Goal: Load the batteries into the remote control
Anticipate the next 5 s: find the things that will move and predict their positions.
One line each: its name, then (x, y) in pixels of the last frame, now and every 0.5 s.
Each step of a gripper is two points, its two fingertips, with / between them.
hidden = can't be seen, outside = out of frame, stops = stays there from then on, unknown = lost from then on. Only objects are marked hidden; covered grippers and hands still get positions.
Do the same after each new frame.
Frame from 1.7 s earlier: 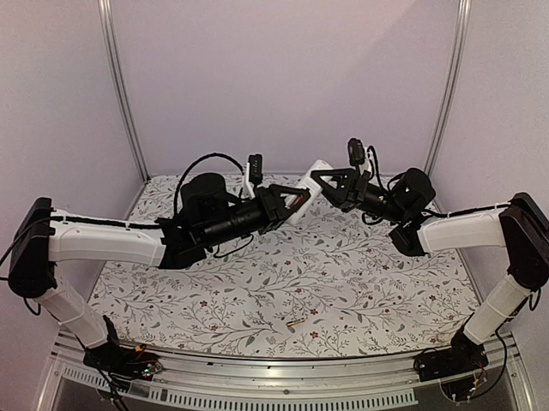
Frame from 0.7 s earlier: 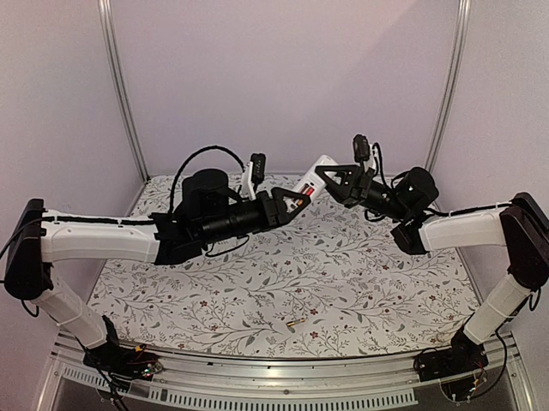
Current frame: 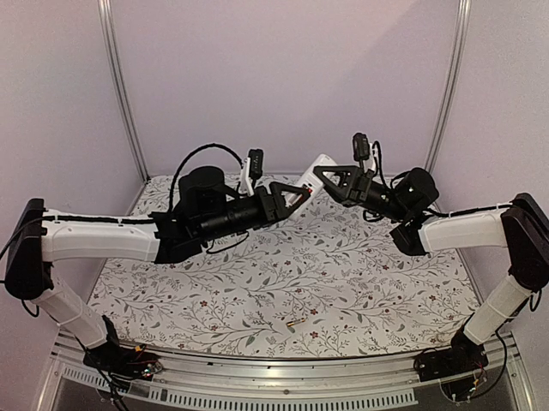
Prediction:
white remote control: (311, 187) (311, 188) (310, 190) (310, 191) (310, 192) (317, 198) (338, 209) (375, 219) (383, 228) (377, 242) (377, 243)
red battery: (305, 196) (304, 198) (303, 201) (302, 203) (304, 202) (312, 208) (333, 220) (369, 229) (376, 238) (372, 252) (372, 253)
robot's left gripper: (296, 199)/(308, 192) (297, 194)/(306, 187) (299, 196)/(307, 190) (299, 199)/(306, 194) (296, 202)/(305, 198) (278, 190)/(299, 188) (257, 203)/(273, 213) (282, 288)/(290, 303) (304, 306)/(309, 319) (298, 319)/(300, 327) (285, 306)/(286, 308)
robot's right gripper: (315, 171)/(313, 173) (315, 171)/(313, 173) (314, 172)/(312, 174) (313, 174)/(312, 176) (316, 173)/(314, 176) (317, 172)/(316, 174) (344, 193)/(345, 195) (386, 202)/(389, 203) (380, 222)/(384, 223) (379, 227)/(382, 228) (378, 228)/(381, 230)

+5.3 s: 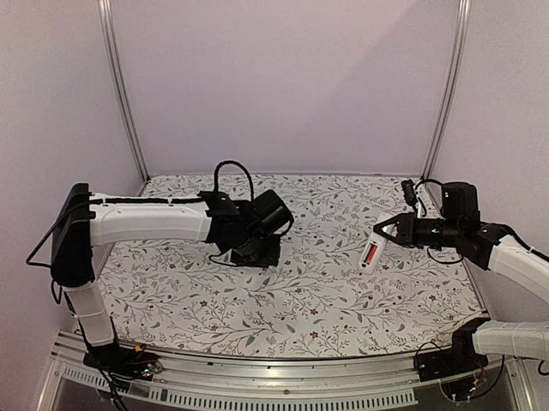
white remote control: (375, 243) (374, 243) (374, 243) (372, 242) (369, 243) (365, 244) (360, 248) (353, 251) (336, 249) (310, 246) (300, 246)
gold and black battery: (267, 267) (252, 295) (256, 296) (259, 295) (259, 295) (259, 295) (259, 293) (260, 289) (268, 270) (277, 255) (288, 252)
red battery: (371, 254) (369, 254) (369, 254) (368, 254) (365, 254) (361, 255) (357, 258) (350, 260) (333, 256) (307, 253) (297, 252)
robot's left gripper: (266, 261)/(267, 261) (246, 293)/(248, 292) (247, 296)/(256, 289) (245, 243)/(278, 245) (256, 264)/(260, 296) (267, 272)/(260, 299) (263, 285)/(257, 300) (257, 293)/(256, 295) (261, 271)/(262, 272) (271, 259)/(272, 260) (285, 258)/(287, 259)
robot's right gripper: (376, 228)/(379, 230) (375, 229)/(377, 230) (374, 228)/(377, 230) (373, 227)/(376, 229) (372, 226)/(374, 227) (368, 228)/(369, 229) (363, 231)/(365, 233) (356, 236)/(358, 238) (336, 233)/(338, 236) (310, 231)/(311, 234) (301, 231)/(302, 235)

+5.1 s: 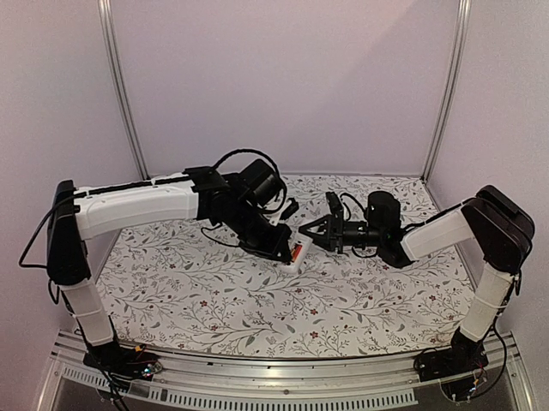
robot's left gripper: (287, 259)/(289, 260) (285, 261)/(287, 261) (283, 259)/(287, 259) (283, 254)/(292, 256) (276, 240)/(291, 244) (242, 247)/(269, 260) (266, 257)/(281, 266) (273, 254)/(284, 259) (276, 255)/(286, 259) (278, 255)/(285, 258) (278, 255)/(283, 255)
robot's right gripper: (300, 231)/(302, 234) (299, 231)/(301, 235) (298, 233)/(299, 236) (297, 233)/(297, 237) (295, 232)/(296, 236) (295, 231)/(295, 235) stops

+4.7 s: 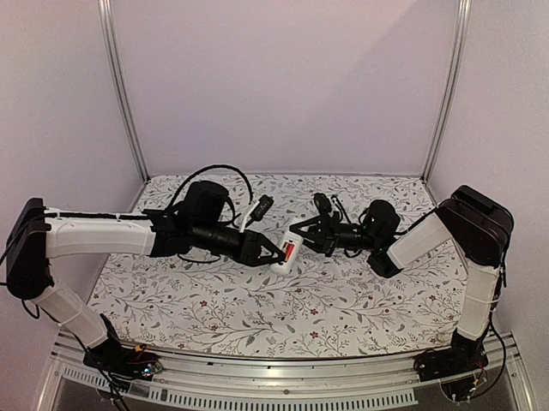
white remote control: (289, 247) (289, 247) (289, 247) (291, 247) (293, 245) (294, 242) (295, 239) (311, 231) (321, 235) stops
gold and black battery: (285, 252) (285, 251) (283, 254) (286, 256) (288, 254) (289, 251) (289, 249) (304, 238) (314, 242) stops
red battery: (288, 252) (288, 252) (288, 254) (291, 256) (292, 254) (293, 251) (293, 249) (308, 240) (318, 242) stops
robot's left gripper: (278, 255)/(284, 257) (278, 255)/(283, 255) (283, 239)/(292, 239) (282, 245)/(292, 247) (285, 253)/(294, 254) (283, 250)/(291, 250) (281, 247)/(288, 247) (258, 237)/(273, 239) (231, 245)/(247, 248) (230, 252)/(244, 256) (236, 249)/(245, 252)
robot's right gripper: (291, 230)/(290, 235) (292, 229)/(291, 233) (291, 228)/(291, 231) (292, 231)/(292, 234) (293, 228)/(294, 231) (294, 225)/(295, 228) (296, 222)/(296, 224) (314, 213)/(315, 216) (322, 219)/(324, 221) stops

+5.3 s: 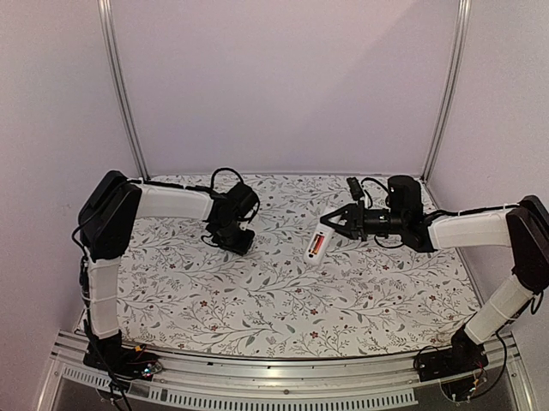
white remote control: (321, 236) (318, 241) (312, 245) stops
gold and black battery: (314, 244) (311, 247) (305, 248) (299, 249) (299, 251) (299, 252) (299, 253) hidden hidden hidden hidden
red battery: (318, 245) (315, 248) (308, 249) (303, 250) (302, 252) (302, 253) (303, 253) (303, 253) hidden hidden hidden
robot's left gripper: (237, 250)/(244, 252) (236, 247)/(244, 250) (271, 245)/(279, 250) (287, 244)/(294, 250) (289, 248)/(297, 253) (292, 250)/(300, 256) (290, 251)/(298, 256) (293, 253)/(300, 259) (293, 253)/(301, 259) (294, 251)/(302, 257) (294, 250)/(305, 257)
robot's right gripper: (322, 221)/(324, 223) (321, 227)/(322, 230) (316, 229)/(318, 233) (311, 230)/(312, 233) stops

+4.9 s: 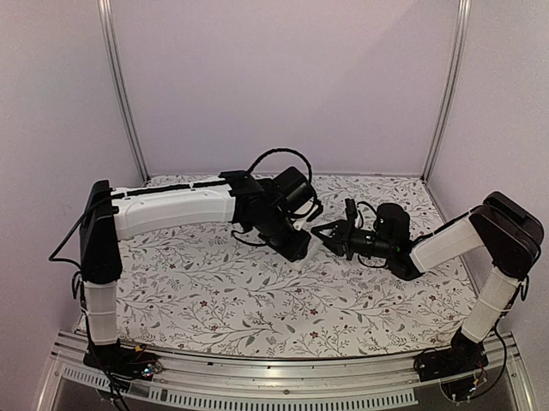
white remote control: (309, 247) (308, 247) (306, 245) (302, 242) (300, 239) (300, 239) (300, 239) (302, 238) (305, 233) stops
white battery cover: (305, 253) (304, 252) (302, 250) (298, 248) (297, 245) (296, 245) (297, 245) (298, 244) (302, 239) stops
robot's left gripper: (295, 250)/(305, 257) (291, 247)/(308, 258) (284, 233)/(314, 250) (269, 233)/(287, 238) (280, 241)/(293, 245) (283, 245)/(294, 248) (284, 248)/(295, 253) (283, 251)/(294, 257) (276, 249)/(292, 253) (281, 248)/(297, 245) (285, 251)/(298, 249)
robot's right gripper: (313, 231)/(314, 235) (312, 228)/(313, 231) (312, 227)/(312, 231) (307, 223)/(307, 227) (305, 221)/(305, 225) (304, 221)/(304, 225) (306, 222)/(305, 226) (307, 219)/(307, 223) (311, 211)/(310, 215) stops

